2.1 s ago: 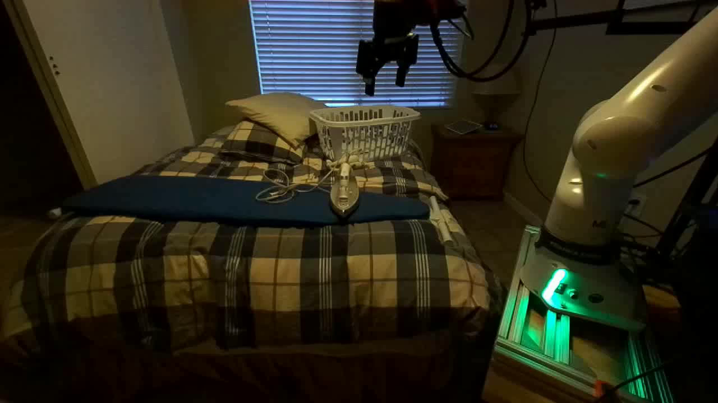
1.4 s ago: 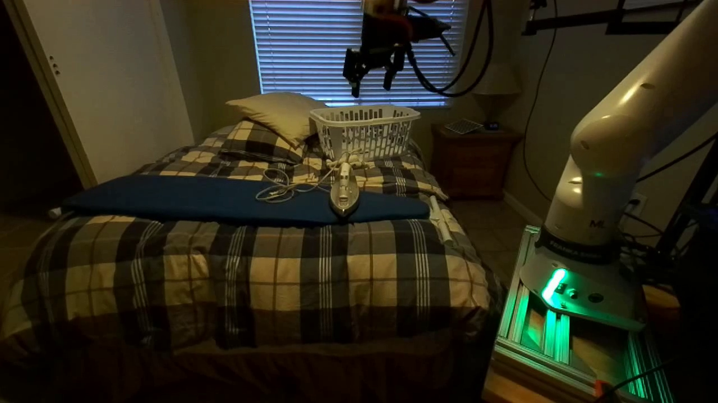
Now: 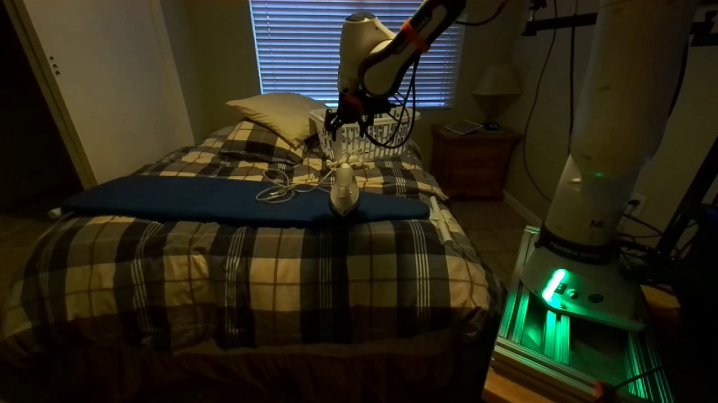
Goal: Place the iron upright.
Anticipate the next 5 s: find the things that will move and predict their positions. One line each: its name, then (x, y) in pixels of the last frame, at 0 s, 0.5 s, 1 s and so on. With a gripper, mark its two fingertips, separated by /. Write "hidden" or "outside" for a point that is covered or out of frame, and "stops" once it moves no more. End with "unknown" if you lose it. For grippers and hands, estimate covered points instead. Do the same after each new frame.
gripper: (360, 136)/(335, 139) (364, 141)/(340, 144) (366, 161)/(342, 166) (360, 166)/(337, 171) (355, 171)/(332, 175) (351, 176)/(338, 179) (354, 175)/(338, 179) (359, 171)/(336, 178) (356, 175)/(342, 179) (354, 176)/(345, 179) (361, 176)/(352, 178)

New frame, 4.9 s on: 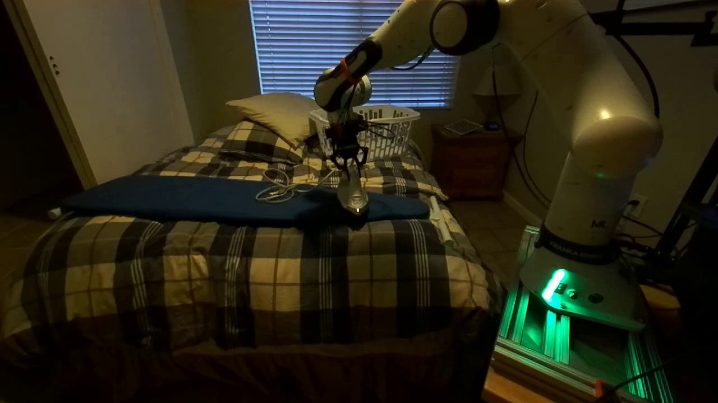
gripper: (361, 177)/(351, 179) (363, 175)/(354, 176) (364, 172)/(354, 173) (362, 165)/(353, 166) (364, 169)/(354, 169) (360, 174)/(351, 174) (364, 168)/(345, 171) (361, 166)/(339, 170) (367, 170)/(345, 177) (373, 179)/(355, 186) (370, 189)/(364, 192)

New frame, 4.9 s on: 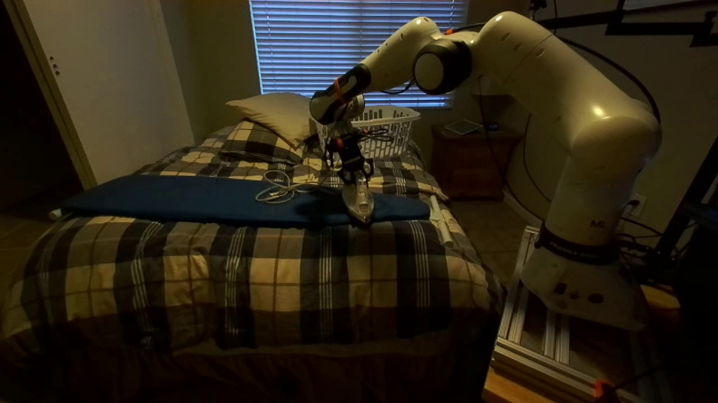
white clothes iron: (358, 197) (360, 195) (362, 194) (360, 189) (357, 185) (355, 180) (355, 183) (355, 185) stops
gripper: (370, 188)/(362, 191) (372, 191)/(370, 192) (371, 188)/(369, 189) (367, 180)/(365, 181) (366, 181)/(363, 181) (363, 173)/(361, 174) (362, 178)/(360, 178) (363, 181)/(361, 181) (368, 181)/(366, 182) stops

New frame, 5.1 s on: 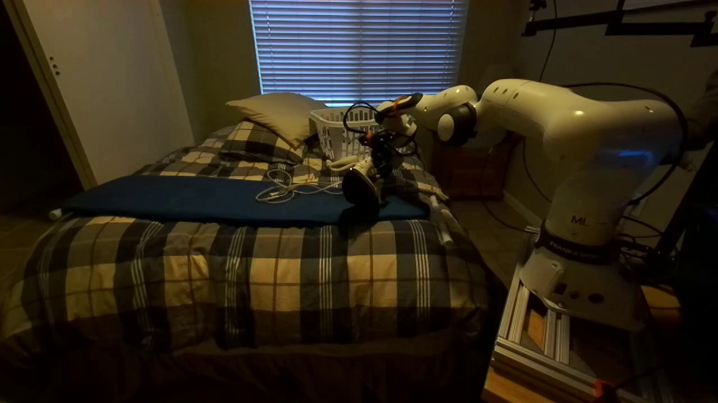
gripper: (372, 185)/(370, 185) (371, 188)/(369, 188) (371, 189)/(369, 189) (371, 190)/(369, 190) (372, 190)/(370, 190) (383, 189)/(372, 190) (391, 188)/(373, 189) (391, 193)/(372, 193) (387, 190)/(368, 189) (392, 178)/(372, 177) (395, 160)/(374, 161)

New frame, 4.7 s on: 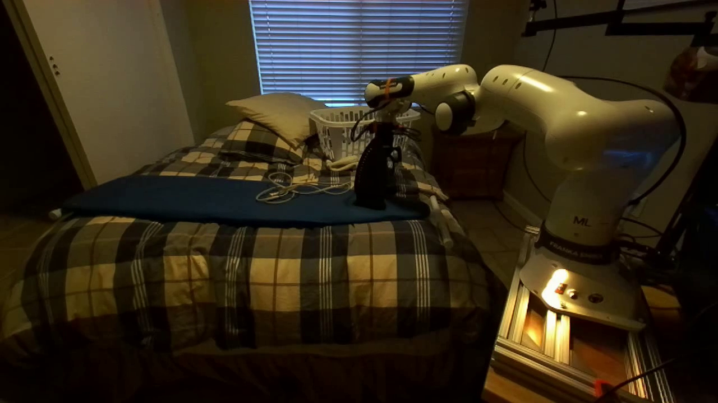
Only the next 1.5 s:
gripper: (394, 173)/(373, 172) (394, 152)/(373, 153) (387, 128)/(365, 130) (382, 110)/(359, 112)

